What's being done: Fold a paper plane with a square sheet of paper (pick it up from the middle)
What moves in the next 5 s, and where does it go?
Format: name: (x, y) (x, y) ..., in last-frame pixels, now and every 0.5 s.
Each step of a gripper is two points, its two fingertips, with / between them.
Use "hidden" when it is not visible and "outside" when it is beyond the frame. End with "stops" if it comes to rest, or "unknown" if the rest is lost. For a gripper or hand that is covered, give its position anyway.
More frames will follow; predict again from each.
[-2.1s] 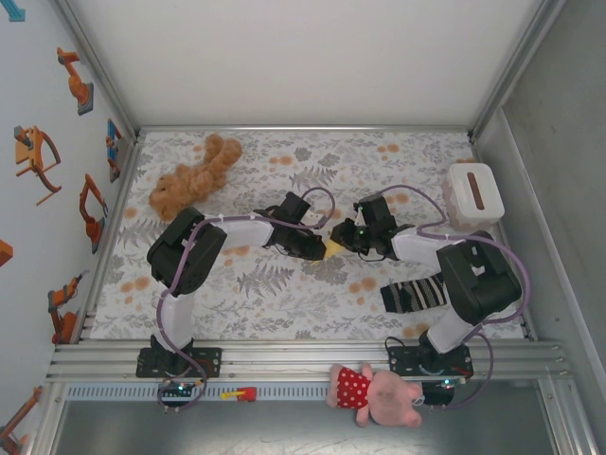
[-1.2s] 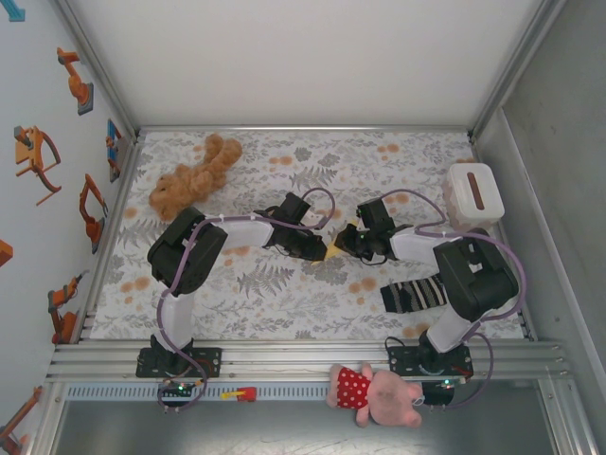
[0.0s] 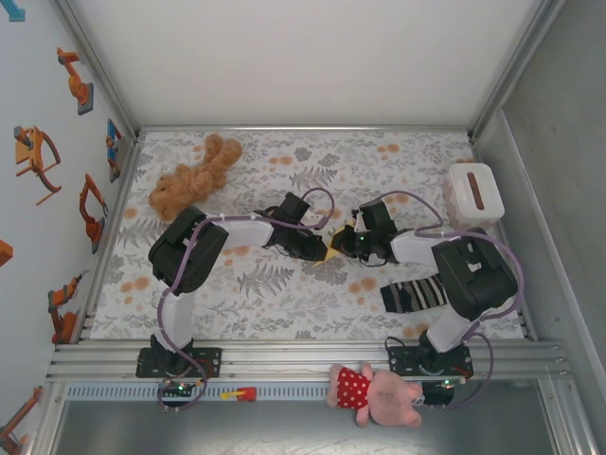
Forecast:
robot's left gripper: (325, 259)/(327, 259) (325, 259)/(327, 260) (325, 259)/(327, 260) (314, 246)/(321, 247) (326, 253)/(326, 253) (326, 258)/(326, 258) (323, 261)/(323, 261) (320, 263)/(320, 263) (306, 265)/(306, 265) (319, 257)/(319, 257) (319, 259)/(319, 259)

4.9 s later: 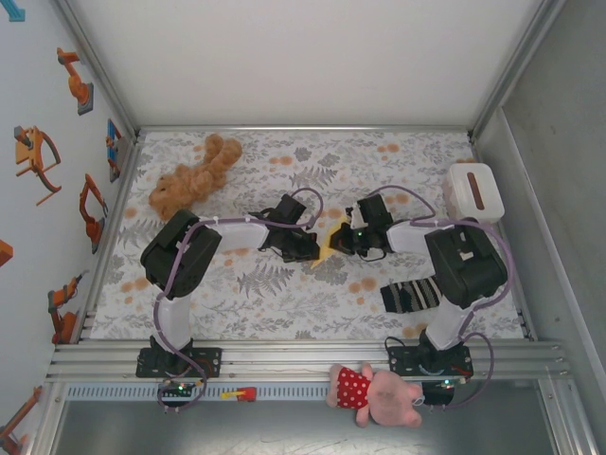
robot's left gripper: (319, 259)/(319, 259) (319, 259)/(319, 259) (320, 257)/(321, 257) (322, 258)/(323, 258) (322, 258)/(322, 258) (322, 258)/(322, 258) (322, 258)/(322, 258) (331, 242)/(333, 242) stops
robot's right gripper: (329, 245)/(329, 245) (325, 248)/(325, 248) (326, 251)/(326, 251) (326, 251)/(326, 251) (335, 237)/(335, 237) (346, 232)/(346, 232) (347, 236)/(348, 236) (344, 235)/(344, 235) (348, 223)/(362, 227) (347, 224)/(360, 228) (350, 230)/(359, 233)

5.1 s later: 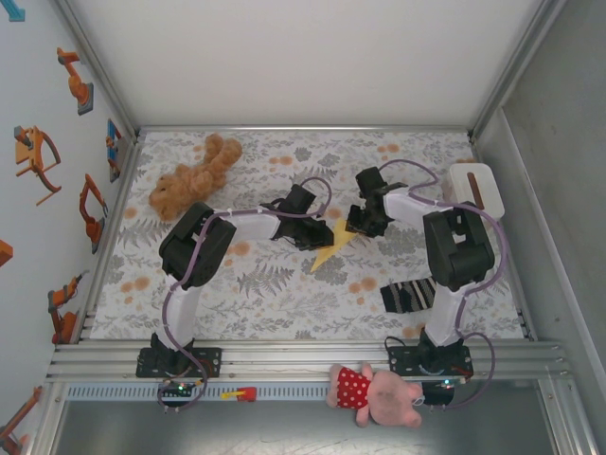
robot's right gripper: (351, 230)/(358, 233) (354, 231)/(358, 233) (356, 232)/(358, 233) (356, 230)/(360, 231) (339, 234)/(339, 234) (343, 236)/(344, 236) (368, 218)/(368, 218) (347, 230)/(347, 230) stops

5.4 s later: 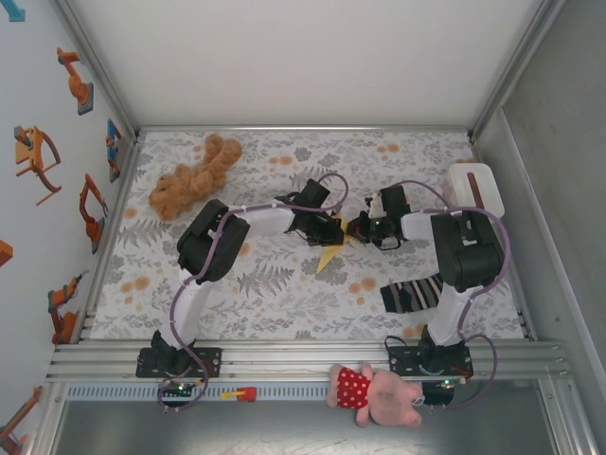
yellow folded paper: (339, 240) (339, 239) (339, 239) (340, 239) (340, 239) (340, 239) (337, 239) (331, 231) (283, 219) (284, 230) (288, 234)
robot's left gripper: (344, 245)/(344, 245) (330, 263)/(331, 263) (322, 275)/(323, 275) (289, 243)/(302, 242) (230, 225)/(260, 218) (220, 233)/(250, 227) (219, 234)/(249, 228) (214, 243)/(242, 233) (217, 240)/(240, 224) (245, 242)/(262, 231) (267, 235)/(278, 227)
robot's right gripper: (345, 233)/(345, 233) (345, 233)/(345, 233) (345, 233)/(345, 233) (349, 218)/(358, 223) (331, 227)/(350, 233) (329, 233)/(343, 238) (337, 236)/(344, 239) (337, 224)/(337, 224) (288, 205)/(288, 205) (294, 227)/(294, 227) (299, 229)/(299, 229)

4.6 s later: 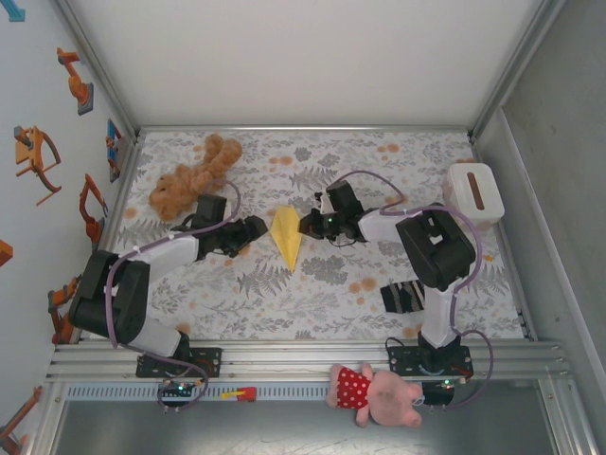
yellow folded paper: (287, 233) (288, 234) (289, 234) (291, 230) (291, 229) (290, 230) (290, 230) (289, 230) (289, 231) (290, 232) (302, 224)
robot's left gripper: (250, 242)/(266, 231) (271, 233)/(280, 227) (277, 233)/(281, 230) (276, 227)/(276, 226) (276, 228)/(276, 228) (277, 228)/(277, 228) (277, 229)/(278, 228) (278, 229)/(278, 228) (278, 229)/(279, 228) (277, 230)/(280, 228) (247, 223)/(263, 214)
robot's right gripper: (298, 229)/(298, 229) (300, 229)/(300, 229) (300, 229)/(300, 229) (307, 225)/(307, 225) (310, 230)/(311, 230) (303, 230)/(311, 233) (292, 236)/(301, 239) (283, 240)/(293, 242) (284, 242)/(294, 243) (288, 244)/(294, 244) (303, 235)/(304, 235)

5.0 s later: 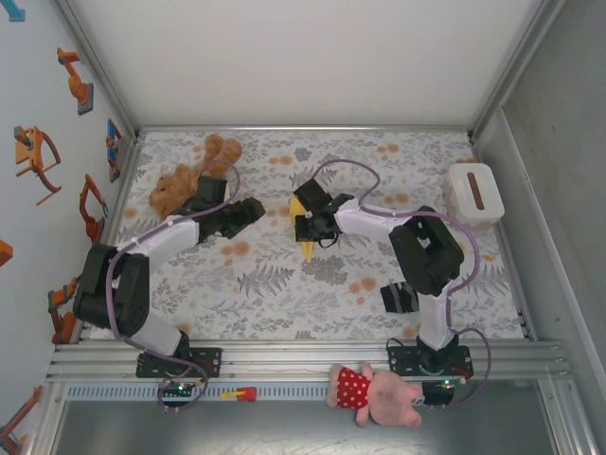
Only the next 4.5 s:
yellow folded paper: (302, 224) (324, 202) (331, 202) (332, 203) (333, 198) (334, 193) stops
robot's left gripper: (246, 223)/(263, 213) (218, 231)/(245, 216) (217, 233)/(243, 219) (217, 234)/(243, 219) (217, 235)/(244, 220) (211, 229)/(238, 214) (177, 203)/(208, 188) (149, 228)/(183, 218) (160, 222)/(192, 217) (167, 215)/(198, 212)
robot's right gripper: (304, 235)/(304, 235) (327, 204)/(327, 204) (332, 213)/(334, 213) (329, 215)/(336, 215) (329, 207)/(339, 206) (331, 199)/(341, 199) (360, 172)/(384, 174) (414, 214)/(445, 219) (417, 216)/(448, 219) (409, 215)/(439, 218)

